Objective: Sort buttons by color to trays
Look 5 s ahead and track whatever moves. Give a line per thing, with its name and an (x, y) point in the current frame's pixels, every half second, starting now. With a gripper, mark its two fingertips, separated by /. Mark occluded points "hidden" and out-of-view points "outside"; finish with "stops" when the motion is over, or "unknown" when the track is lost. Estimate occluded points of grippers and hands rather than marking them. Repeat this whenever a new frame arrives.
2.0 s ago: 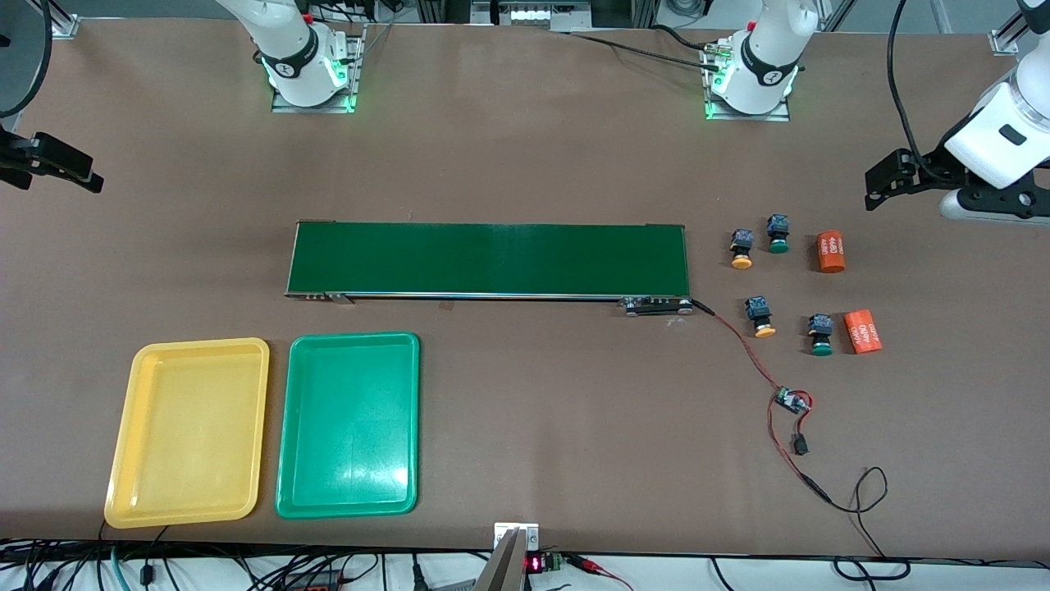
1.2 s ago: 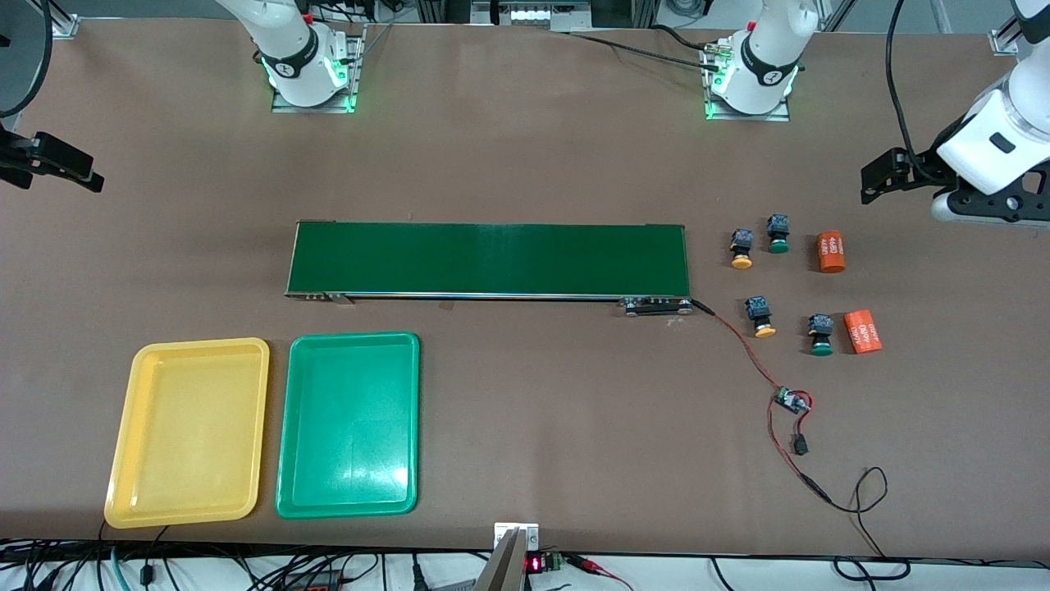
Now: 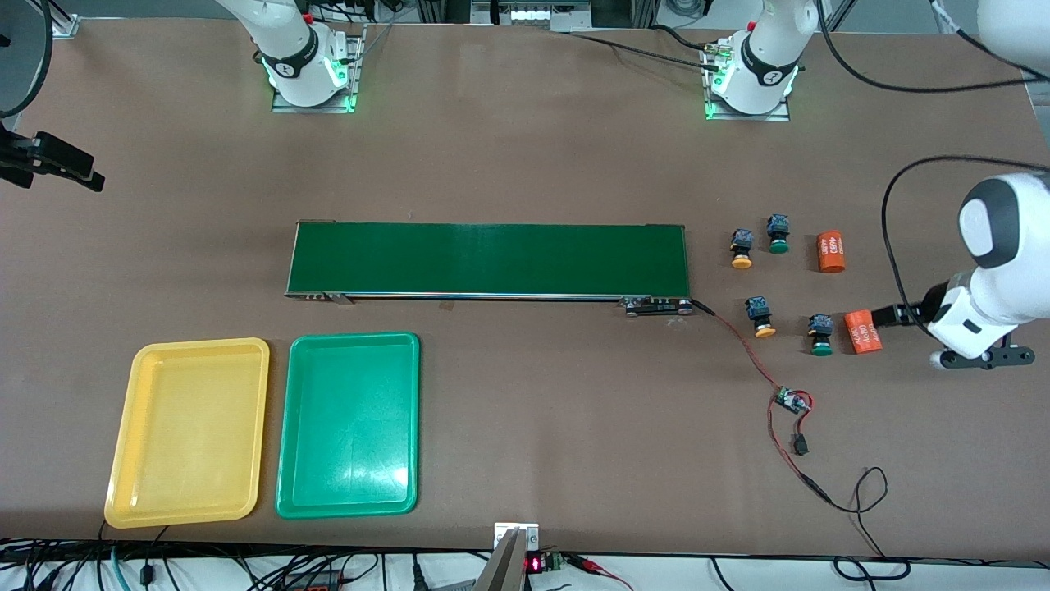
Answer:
orange cylinder: (863, 332) (863, 332) (866, 333) hidden hidden hidden hidden hidden (623, 261) (612, 260) (602, 259)
robot's left gripper: (876, 322)/(927, 318) (855, 341)/(900, 338) (853, 333)/(876, 331) (843, 306)/(868, 308) (753, 250)/(775, 261) (665, 242)/(676, 264) (642, 245)/(645, 269) (702, 244)/(718, 290) (817, 269)/(861, 301) (852, 263)/(906, 269) (826, 250)/(872, 258)
robot's right gripper: (33, 182)/(99, 185) (33, 182)/(99, 185) (33, 182)/(99, 185) (33, 182)/(99, 185) (34, 182)/(99, 185) (34, 183)/(100, 186) (36, 187)/(102, 191) (46, 189)/(112, 191) (51, 191)/(117, 193) (50, 194)/(116, 195) (54, 201)/(119, 203)

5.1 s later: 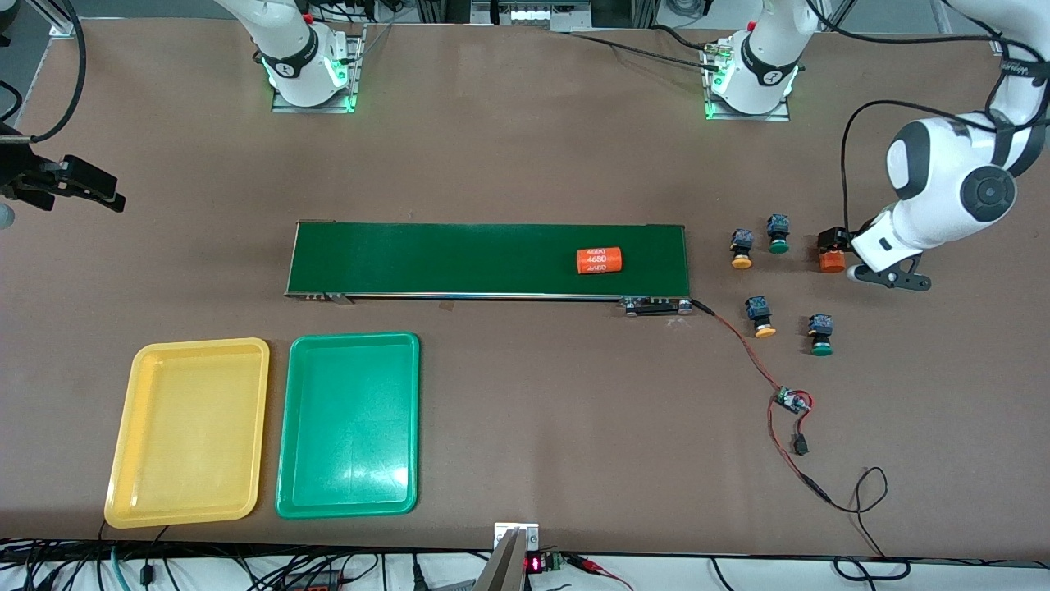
orange cylinder: (599, 259) (588, 259) (578, 259) (568, 259) (558, 259) (549, 259) (539, 259) (530, 259) (520, 259) (511, 259) (500, 259)
orange cylinder: (830, 251) (830, 251) (833, 250) (764, 253) (690, 256) (649, 256) (630, 254) (610, 252) (599, 254) (592, 256) (581, 256)
robot's left gripper: (823, 250)/(867, 257) (811, 249)/(851, 256) (822, 247)/(843, 251) (775, 244)/(796, 256) (683, 243)/(696, 264) (632, 240)/(639, 263) (643, 231)/(659, 273) (699, 244)/(739, 269) (737, 252)/(782, 255) (722, 243)/(762, 256) (727, 241)/(749, 249)

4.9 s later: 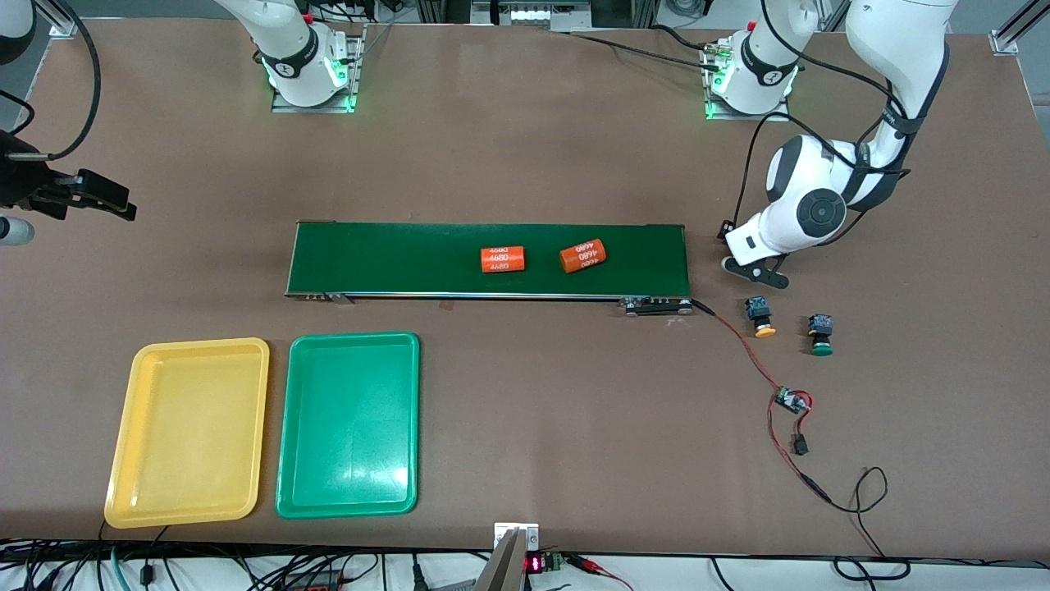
orange cylinder: (502, 259) (492, 259) (482, 259) (473, 259) (463, 258) (454, 258) (443, 258) (433, 258) (424, 258) (414, 258) (403, 258)
orange cylinder: (582, 256) (573, 256) (563, 256) (553, 256) (544, 256) (534, 256) (525, 256) (514, 256) (504, 255) (493, 254) (483, 254)
yellow push button: hidden hidden hidden (630, 253) (623, 253) (613, 253) (604, 253) (594, 253) (583, 253) (573, 253) (564, 253)
yellow push button: (760, 317) (760, 317) (760, 317) (760, 317) (760, 317) (760, 317) (760, 317) (758, 309) (706, 280) hidden (635, 261)
robot's left gripper: (725, 240)/(752, 250) (725, 256)/(743, 263) (648, 246)/(667, 250) (622, 246)/(649, 252) (694, 279)/(738, 279) (754, 320)/(799, 317) (741, 322)/(783, 319) (745, 309)/(763, 308) (707, 284)/(727, 284) (636, 255)/(655, 257) (627, 259)/(669, 262)

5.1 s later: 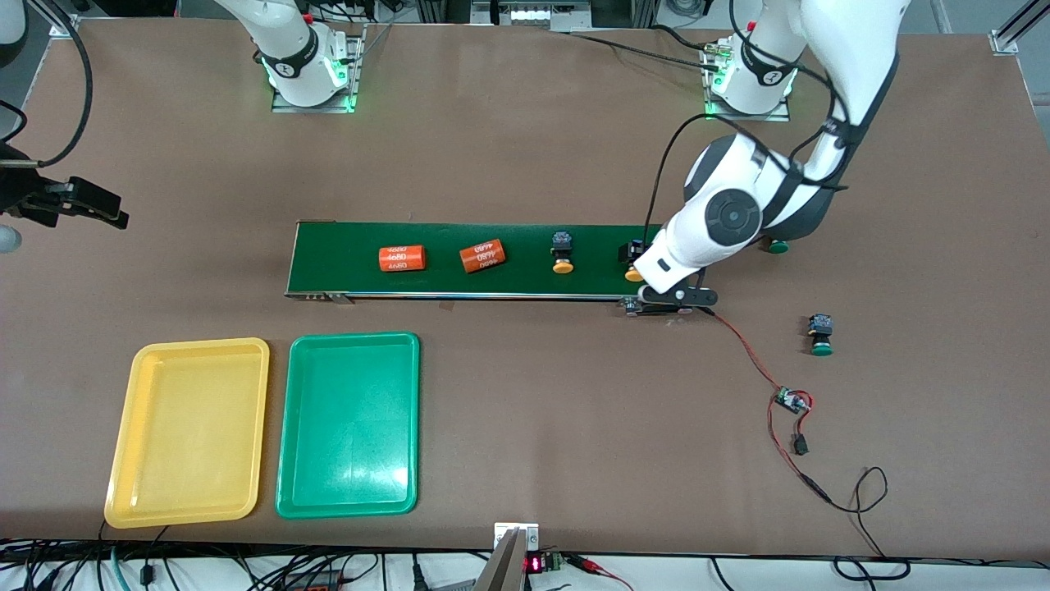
orange cylinder: (402, 258) (392, 258) (381, 258) (370, 258) (360, 258) (350, 258) (340, 258) (329, 258) (319, 258) (310, 258) (300, 258)
orange cylinder: (482, 254) (473, 254) (462, 254) (451, 254) (441, 254) (430, 254) (419, 254) (409, 254) (399, 254) (390, 254) (380, 254)
yellow push button: (563, 253) (553, 253) (542, 253) (531, 253) (520, 253) (510, 253) (500, 253) (490, 253) (482, 253) hidden hidden
yellow push button: (635, 261) (627, 261) (616, 261) (605, 261) (594, 261) (584, 261) (574, 261) (563, 259) (554, 259) (544, 259) (535, 259)
green push button: (820, 335) (820, 335) (820, 335) (820, 335) (820, 336) (814, 332) (768, 296) (674, 258) (639, 258) (631, 259) (623, 261)
robot's left gripper: (629, 260)/(672, 262) (702, 273)/(748, 271) (798, 302)/(847, 305) (812, 329)/(860, 338) (794, 328)/(831, 335) (807, 332)/(826, 337) (753, 290)/(772, 294) (658, 257)/(678, 261) (628, 254)/(653, 258) (665, 253)/(710, 258) (743, 235)/(789, 238)
robot's right gripper: (59, 221)/(124, 223) (57, 221)/(122, 222) (56, 221)/(122, 222) (57, 222)/(122, 224) (74, 224)/(138, 223) (207, 253)/(265, 246) (322, 258)/(377, 250) (414, 249)/(464, 245) (439, 252)/(485, 255) (443, 246)/(486, 251) (449, 244)/(475, 248)

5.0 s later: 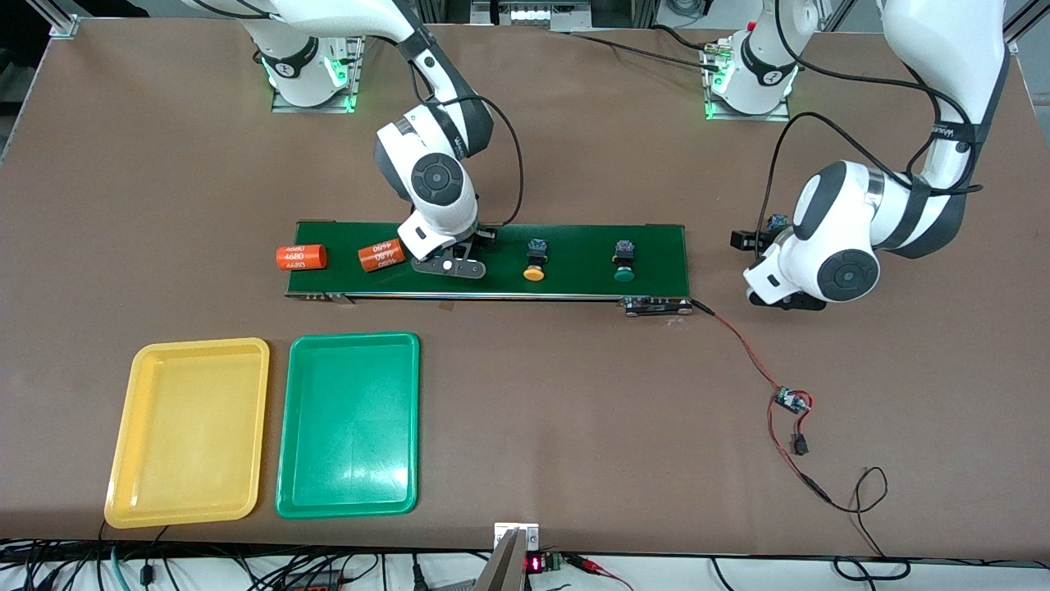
orange cylinder: (300, 258) (292, 256) (279, 264) (273, 267) (272, 266) (272, 266) hidden hidden hidden hidden (272, 266)
orange cylinder: (381, 254) (372, 254) (363, 254) (353, 254) (344, 254) (334, 254) hidden hidden hidden hidden (291, 269)
yellow push button: hidden hidden (279, 355) (245, 366) (225, 380) (222, 392) stops
yellow push button: (535, 259) (526, 259) (518, 259) (508, 259) (498, 259) (489, 259) (479, 259) (471, 259) hidden hidden hidden
green push button: (623, 261) (615, 261) (605, 261) (596, 261) (586, 260) (577, 260) (568, 259) (558, 259) (549, 259) (540, 259) (530, 259)
green push button: (778, 233) (778, 233) (778, 233) (782, 233) (750, 242) (696, 256) (665, 259) (639, 259) (629, 259) (620, 259) (611, 259)
robot's left gripper: (742, 236)/(789, 239) (757, 232)/(799, 238) (763, 230)/(803, 236) (768, 229)/(785, 232) (770, 241)/(789, 244) (686, 249)/(703, 254) (640, 249)/(661, 254) (663, 251)/(706, 258) (778, 239)/(832, 242) (861, 197)/(925, 195) (881, 205)/(949, 207)
robot's right gripper: (449, 244)/(475, 248) (443, 265)/(462, 268) (325, 335)/(345, 339) (231, 359)/(252, 360) (199, 383)/(220, 382) (195, 391)/(238, 386) (227, 350)/(278, 347) (344, 287)/(394, 289) (412, 242)/(459, 251) (423, 241)/(466, 252) (427, 247)/(463, 256)

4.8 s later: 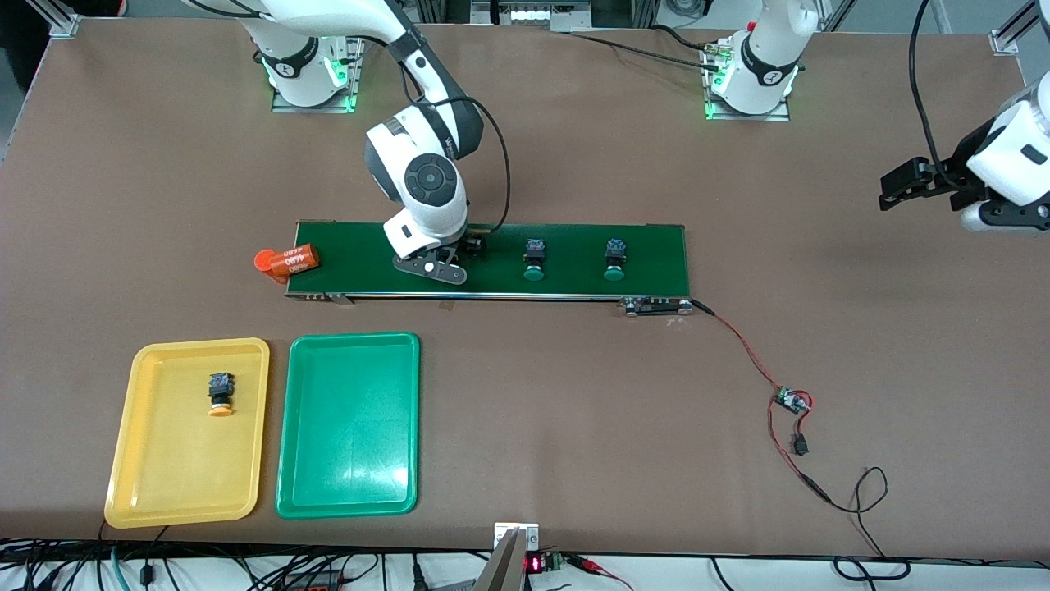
orange cylinder: (294, 261) (289, 279) (272, 286) (247, 289) (242, 288) (244, 284) (246, 280) (248, 277) hidden hidden (248, 277)
yellow push button: hidden hidden hidden (221, 348) (176, 373) (165, 385) (171, 391) stops
green push button: (535, 259) (525, 259) (517, 259) (508, 259) (498, 259) (489, 259) (480, 259) (470, 259) (461, 259) (453, 258) (443, 258)
green push button: (615, 259) (606, 259) (597, 259) (588, 259) (578, 259) (569, 259) (560, 259) (551, 259) (542, 259) (533, 258) (524, 258)
robot's right gripper: (424, 244)/(467, 255) (435, 251)/(456, 257) (406, 281)/(424, 288) (249, 335)/(270, 339) (163, 364)/(186, 364) (155, 381)/(177, 378) (159, 389)/(194, 383) (141, 379)/(191, 368) (241, 326)/(292, 318) (312, 292)/(359, 287) (374, 262)/(420, 261)

